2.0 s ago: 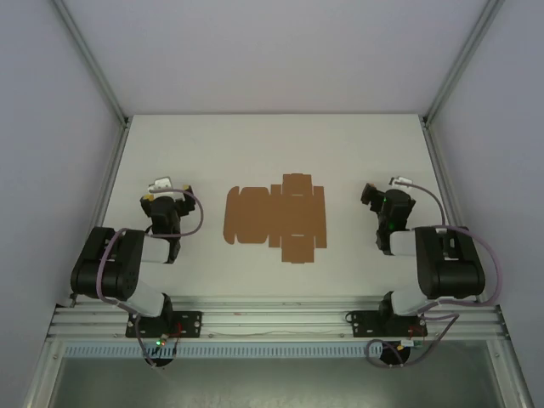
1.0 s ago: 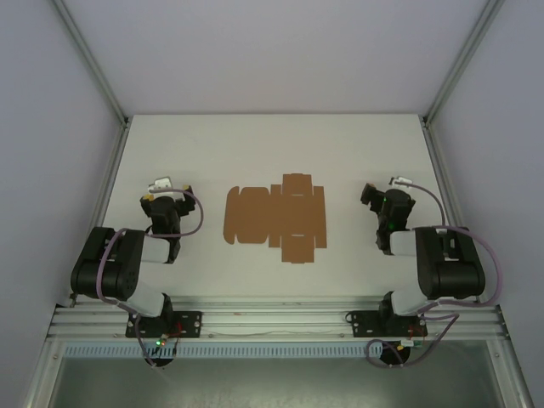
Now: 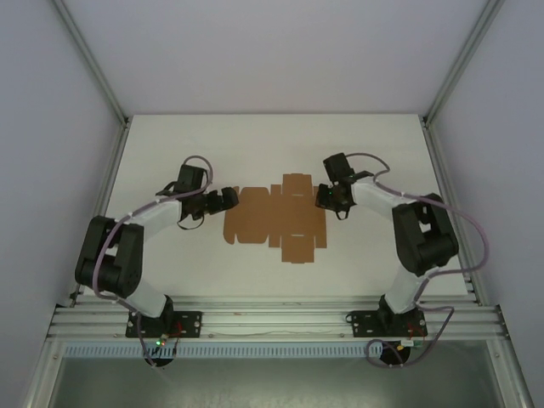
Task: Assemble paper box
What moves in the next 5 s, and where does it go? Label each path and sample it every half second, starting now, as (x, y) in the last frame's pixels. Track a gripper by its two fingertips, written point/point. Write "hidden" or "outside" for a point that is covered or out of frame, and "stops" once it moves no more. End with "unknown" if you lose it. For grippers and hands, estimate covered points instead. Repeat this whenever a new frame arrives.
brown cardboard box blank: (279, 217) (280, 216) (283, 212) (289, 201) (290, 208) (287, 198) (281, 161) (282, 152) (279, 163) (276, 188) (278, 206)
robot's left gripper: (215, 208)/(239, 201) (225, 209)/(246, 202) (239, 206)/(255, 197) (260, 191)/(266, 190) (262, 196)/(265, 196) (262, 188)/(263, 188) (249, 168)/(250, 168) (251, 166)/(251, 166) (246, 164)/(251, 166) (203, 190)/(233, 186) (237, 154)/(263, 152)
robot's right gripper: (315, 203)/(321, 204) (316, 208)/(319, 208) (318, 205)/(321, 205) (320, 202)/(323, 202) (315, 202)/(318, 202) (320, 195)/(339, 197) (328, 177)/(340, 173) (328, 165)/(331, 161) (331, 167)/(331, 167) (311, 189)/(311, 189) (301, 181)/(301, 181)

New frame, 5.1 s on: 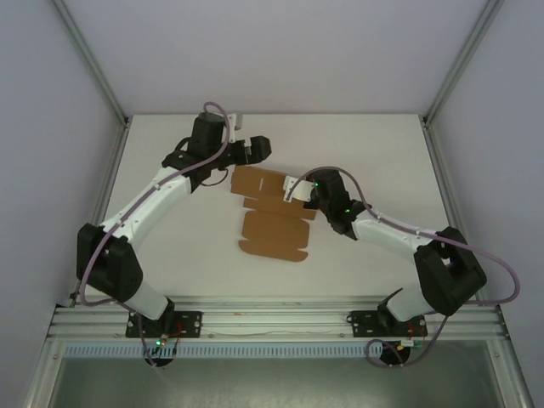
brown cardboard box blank: (279, 210) (284, 208) (293, 209) (289, 210) (285, 212) (279, 217) (279, 220) (274, 218) (280, 212) (282, 203) (281, 203)
robot's left gripper: (247, 150)/(272, 149) (266, 166)/(285, 167) (270, 175)/(287, 174) (260, 173)/(279, 172) (267, 178)/(283, 176) (277, 174)/(286, 170) (278, 179)/(282, 177) (279, 178)/(281, 178) (257, 178)/(280, 172) (206, 194)/(231, 188) (225, 189)/(244, 188)
robot's right gripper: (300, 179)/(300, 179) (301, 174)/(301, 174) (302, 174)/(302, 174) (300, 175)/(300, 175) (301, 175)/(301, 175) (302, 185)/(302, 185) (300, 189)/(300, 189) (292, 193)/(292, 188) (293, 181)/(293, 181) (297, 166)/(297, 166) (297, 171)/(297, 171)

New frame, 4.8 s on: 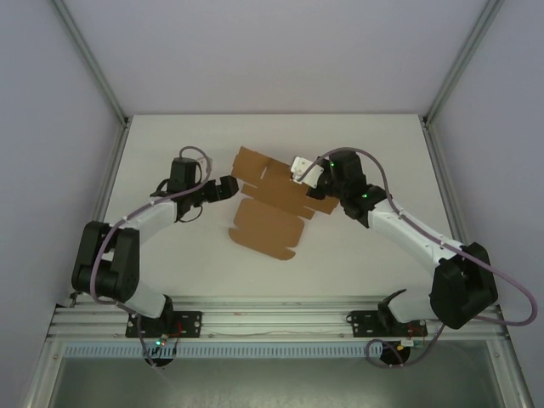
brown cardboard box blank: (279, 203) (284, 204) (277, 204) (280, 203) (280, 203) (282, 209) (285, 214) (288, 218) (289, 215) (288, 213) (285, 210)
robot's left gripper: (218, 189)/(239, 186) (235, 192)/(250, 193) (252, 194)/(261, 196) (263, 196)/(266, 197) (264, 189)/(264, 189) (263, 197)/(265, 195) (240, 200)/(260, 190) (233, 165)/(252, 179) (252, 173)/(258, 189) (256, 179)/(256, 179) (264, 186)/(264, 187)
robot's right gripper: (296, 172)/(296, 172) (299, 169)/(299, 169) (295, 170)/(295, 170) (294, 170)/(294, 170) (289, 180)/(289, 180) (287, 195)/(287, 195) (294, 191)/(294, 191) (291, 188)/(291, 188) (290, 187)/(290, 187) (290, 186)/(290, 186) (289, 181)/(289, 181)

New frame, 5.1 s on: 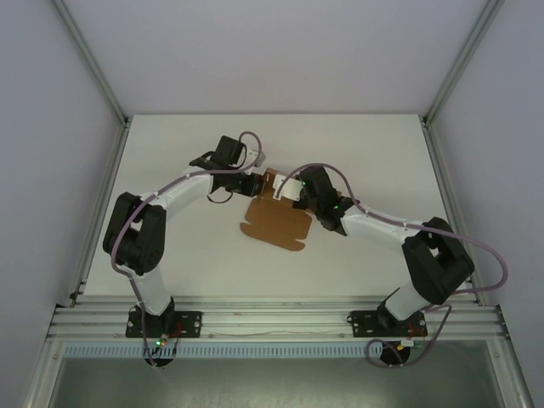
brown cardboard box blank: (285, 209) (287, 213) (289, 216) (291, 219) (292, 212) (292, 205) (282, 204) (281, 204) (283, 205) (283, 204) (284, 201)
robot's left gripper: (265, 188)/(266, 189) (267, 194)/(270, 195) (248, 194)/(271, 197) (207, 177)/(232, 171) (242, 187)/(253, 187) (252, 193)/(263, 197) (240, 188)/(255, 192) (236, 188)/(252, 193) (244, 187)/(256, 192) (254, 192)/(263, 197) (258, 188)/(267, 193)
robot's right gripper: (289, 182)/(289, 182) (291, 187)/(291, 187) (293, 191)/(293, 191) (288, 188)/(288, 188) (286, 183)/(286, 183) (284, 178)/(284, 178) (278, 178)/(278, 178) (276, 177)/(276, 177) (276, 179)/(276, 179) stops

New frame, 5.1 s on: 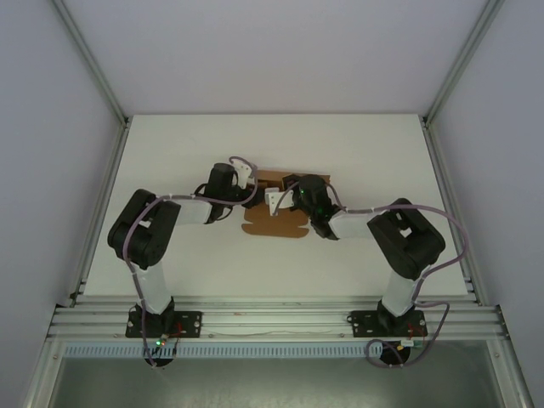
brown cardboard box blank: (284, 201) (285, 196) (281, 201) (280, 214) (280, 223) (277, 223) (279, 220) (282, 216) (279, 214) stops
robot's left gripper: (259, 187)/(267, 191) (266, 179)/(267, 180) (266, 183)/(266, 184) (267, 194)/(267, 195) (272, 199)/(272, 199) (270, 196)/(276, 201) (276, 193)/(276, 193) (272, 191)/(273, 191) (265, 189)/(272, 193) (255, 188)/(266, 193) (265, 186)/(265, 187)
robot's right gripper: (278, 181)/(278, 181) (280, 177)/(280, 177) (288, 189)/(287, 172) (285, 172)/(294, 154) (273, 185)/(279, 175) (271, 190)/(274, 185) (272, 187)/(274, 184) (276, 186)/(283, 181) (282, 192)/(289, 187) stops

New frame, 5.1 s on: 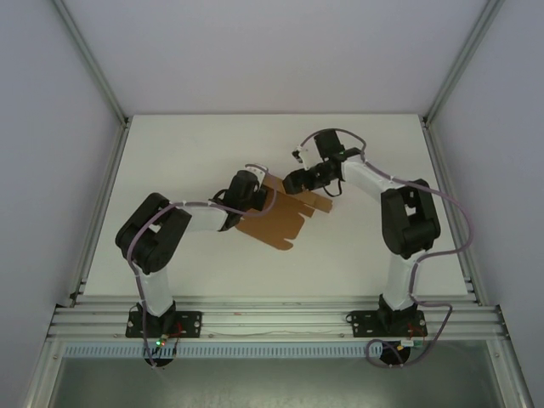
brown cardboard box blank: (279, 210) (274, 202) (273, 199) (271, 199) (267, 203) (267, 207) (265, 205) (265, 201) (269, 206) (272, 211) (272, 211)
robot's left gripper: (264, 186)/(265, 186) (254, 181)/(255, 181) (262, 186)/(262, 186) (256, 187)/(256, 187) (252, 191)/(259, 191) (242, 198)/(252, 198) (253, 192)/(257, 193) (258, 187)/(259, 187) (249, 188)/(250, 189) (251, 193)/(252, 193) (251, 193)/(252, 193)
robot's right gripper: (282, 190)/(292, 182) (307, 190)/(321, 171) (301, 190)/(303, 186) (295, 190)/(295, 190) (290, 198)/(291, 197) (291, 199)/(292, 198) (291, 197)/(291, 197) (290, 194)/(290, 194) (299, 202)/(319, 183) (305, 169)/(331, 156) (293, 189)/(316, 177)

